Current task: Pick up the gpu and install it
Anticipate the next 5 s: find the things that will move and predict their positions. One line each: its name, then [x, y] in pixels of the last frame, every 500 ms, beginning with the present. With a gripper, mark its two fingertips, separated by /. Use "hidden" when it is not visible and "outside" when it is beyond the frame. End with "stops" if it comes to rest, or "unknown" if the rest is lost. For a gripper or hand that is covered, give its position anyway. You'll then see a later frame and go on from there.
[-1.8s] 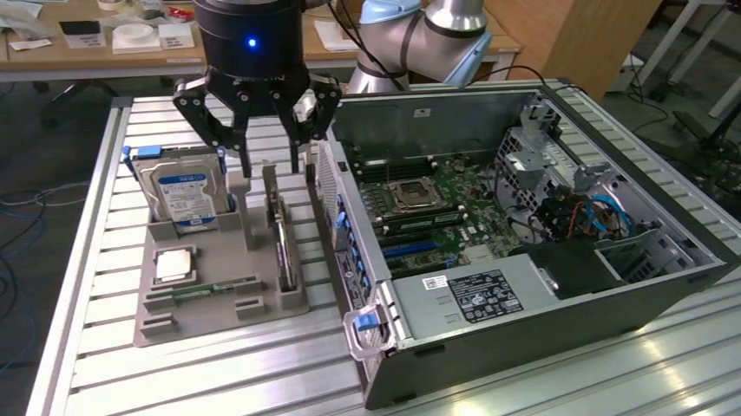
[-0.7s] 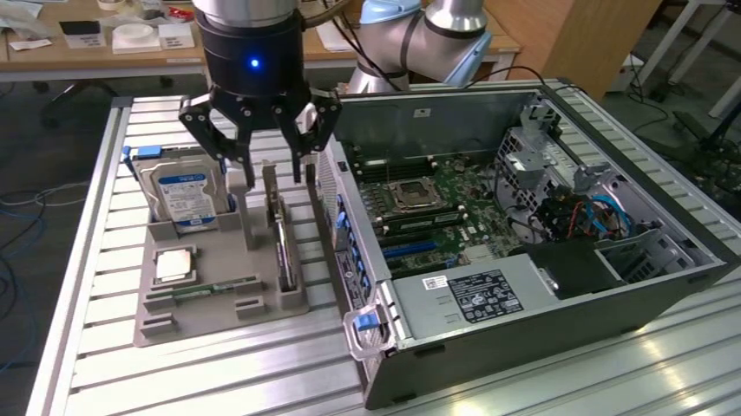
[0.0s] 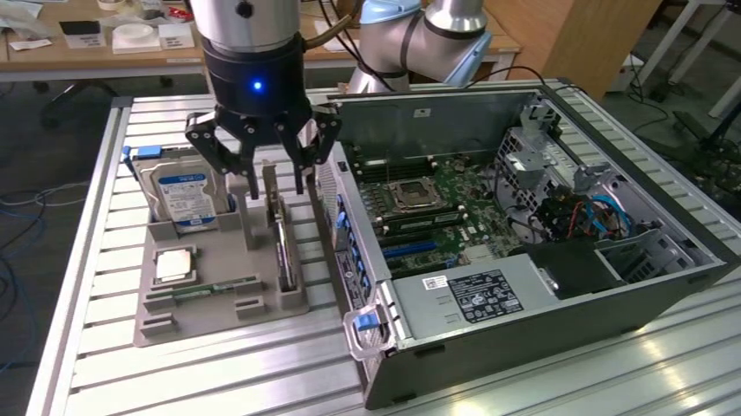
gripper: [297, 189]/[257, 193] [297, 193]/[258, 197] [298, 197]/[259, 201] [298, 197]/[259, 202] [298, 197]/[259, 202] [298, 197]/[259, 202] [298, 201]/[260, 205] [299, 205]/[261, 209] [299, 210]/[261, 214] [299, 214]/[262, 218] [300, 217]/[263, 221]

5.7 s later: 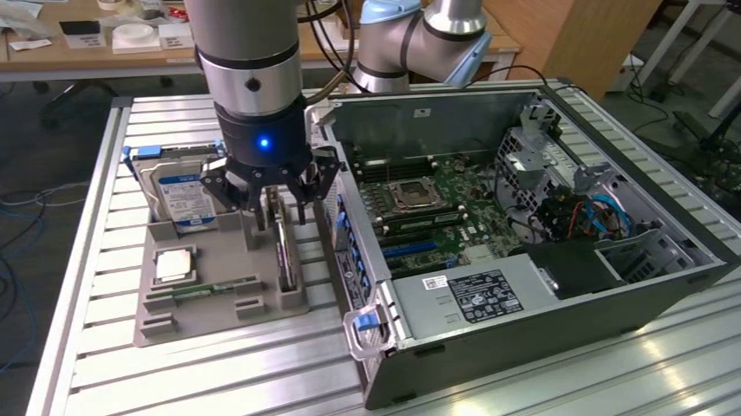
gripper: [300, 220]/[263, 225] [300, 220]/[263, 225] [300, 221]/[263, 225] [300, 222]/[264, 227] [300, 225]/[264, 230] [300, 229]/[265, 233] [300, 233]/[265, 237] [300, 235]/[266, 240] stops

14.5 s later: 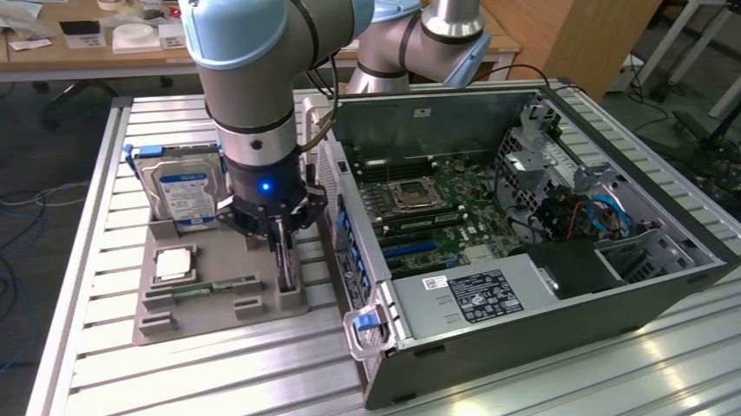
graphics card: [280, 237] [280, 237] [280, 237] [280, 237] [280, 236] [280, 232] [279, 226] [278, 221] [278, 214] [277, 208] [276, 200]
gripper: [287, 244]/[275, 246] [287, 244]/[275, 246] [287, 244]/[275, 246] [287, 244]/[274, 246] [287, 243]/[274, 245] [286, 238]/[274, 240] [286, 232]/[273, 233] [285, 225]/[272, 227] [285, 218]/[271, 220] [284, 209]/[270, 211] [283, 199]/[269, 201]

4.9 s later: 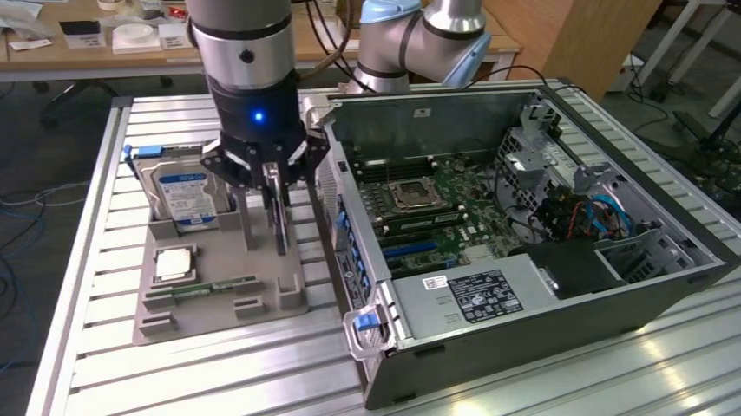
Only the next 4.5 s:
graphics card: [277, 202] [276, 192] [275, 182] [274, 172] [274, 163] [273, 155] [272, 149] stops
gripper: [284, 202]/[269, 204] [283, 190]/[268, 192] [282, 178]/[267, 180] [281, 168]/[266, 170] [280, 157]/[265, 159] [280, 147]/[263, 149] [279, 143]/[263, 144] stops

